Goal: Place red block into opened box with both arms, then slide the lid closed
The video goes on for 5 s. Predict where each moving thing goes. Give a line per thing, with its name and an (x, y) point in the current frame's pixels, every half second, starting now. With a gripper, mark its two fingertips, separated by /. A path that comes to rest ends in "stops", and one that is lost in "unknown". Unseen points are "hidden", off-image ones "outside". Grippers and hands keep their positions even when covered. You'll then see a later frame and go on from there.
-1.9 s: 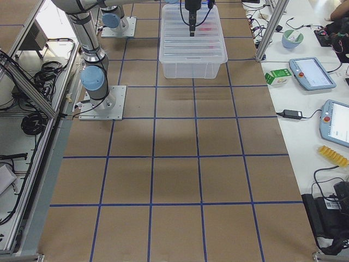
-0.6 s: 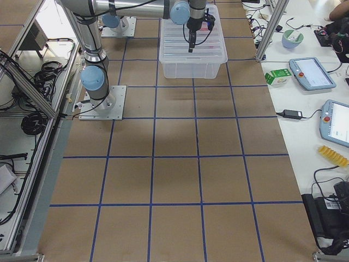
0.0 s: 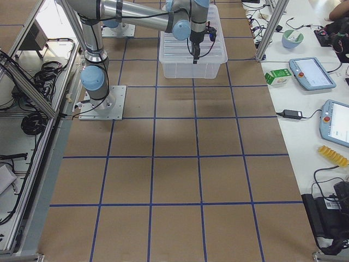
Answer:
clear plastic lid: (192, 32) (192, 33) (192, 37) (193, 44) (193, 50) stops
robot's left gripper: outside outside outside outside outside outside outside outside outside outside (186, 0)/(190, 5)
robot's right gripper: (193, 54)/(195, 63) (193, 61)/(195, 70) (194, 69)/(197, 77) (195, 80)/(196, 90) (195, 83)/(196, 93) (195, 86)/(196, 96) (197, 84)/(197, 94) (197, 60)/(198, 71) (189, 31)/(189, 42) (186, 29)/(185, 40) (186, 28)/(185, 39)

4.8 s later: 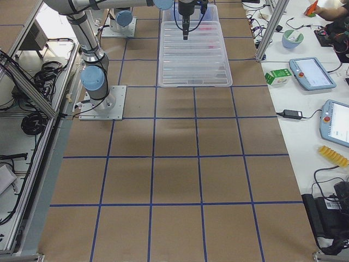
robot's left gripper: outside/(191, 1) (184, 7)/(189, 12) (184, 11)/(188, 15) (186, 11)/(188, 13) outside outside/(194, 1) (189, 11)/(190, 14) (185, 24)/(186, 27) (183, 30)/(183, 33) (186, 27)/(186, 31) (191, 6)/(192, 12)
robot's right gripper: (186, 29)/(185, 39) (186, 29)/(185, 39) (186, 29)/(185, 40) (186, 29)/(185, 40) (186, 29)/(185, 40) (186, 29)/(186, 40) (190, 37)/(189, 49) (192, 68)/(192, 81) (193, 86)/(194, 99) (193, 93)/(194, 106) (193, 87)/(194, 100)

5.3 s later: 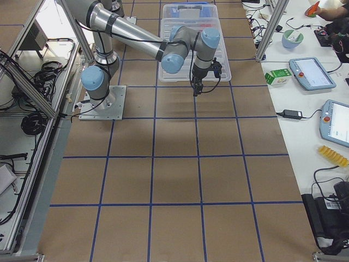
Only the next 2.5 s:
clear plastic lid: (193, 47) (192, 40) (192, 32) stops
robot's left gripper: outside/(192, 1) outside stops
robot's right gripper: (193, 83)/(195, 96) (194, 74)/(195, 85) (194, 64)/(195, 75) (196, 60)/(197, 71) (197, 39)/(198, 50) (192, 26)/(193, 38)

